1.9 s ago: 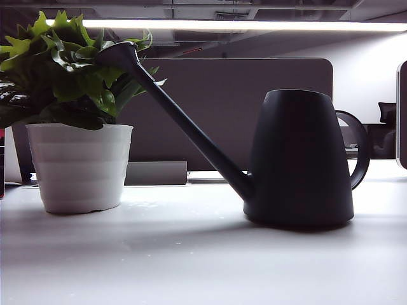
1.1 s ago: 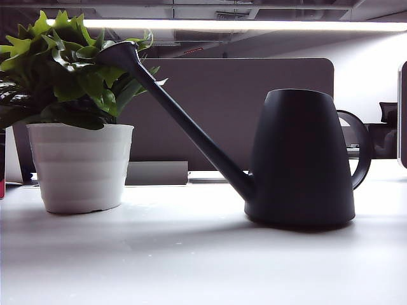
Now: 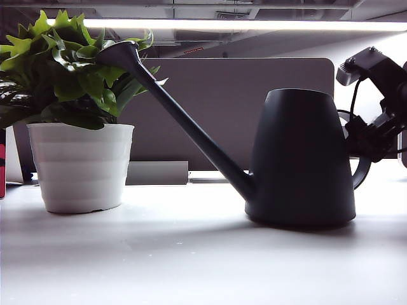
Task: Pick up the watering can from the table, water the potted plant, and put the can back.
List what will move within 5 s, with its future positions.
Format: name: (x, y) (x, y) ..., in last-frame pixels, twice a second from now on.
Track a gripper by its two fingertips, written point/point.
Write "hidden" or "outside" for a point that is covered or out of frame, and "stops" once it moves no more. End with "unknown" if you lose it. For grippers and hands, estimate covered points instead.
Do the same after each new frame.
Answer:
black watering can: (282, 152) (290, 152) (286, 13) (246, 55) (250, 62) (248, 56) (249, 57) (249, 57) (250, 57) (249, 50) (251, 12)
robot's right gripper: (331, 148)/(365, 125) (340, 139)/(343, 137) outside (281, 13)/(283, 10) (272, 2)/outside outside outside outside outside outside outside

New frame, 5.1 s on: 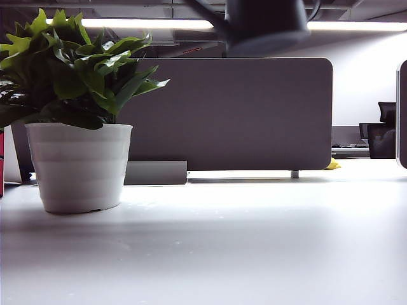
black watering can: (251, 4) (290, 2) (313, 36) (340, 121) (320, 125) (310, 138) (313, 151) stops
robot's right gripper: outside outside (388, 26)/(393, 25) outside (375, 117)/(379, 116) (370, 136)/(373, 135) (361, 128)/(381, 123) (367, 121)/(398, 114) outside outside outside

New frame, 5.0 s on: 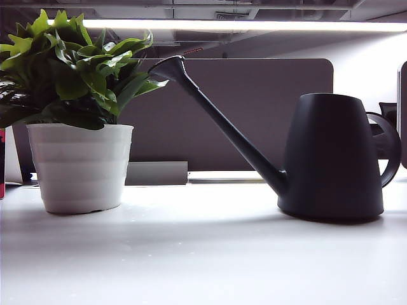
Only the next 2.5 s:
robot's left gripper: outside (4, 123)/(4, 123) (10, 116)/(10, 116) (3, 118)/(3, 118) outside outside

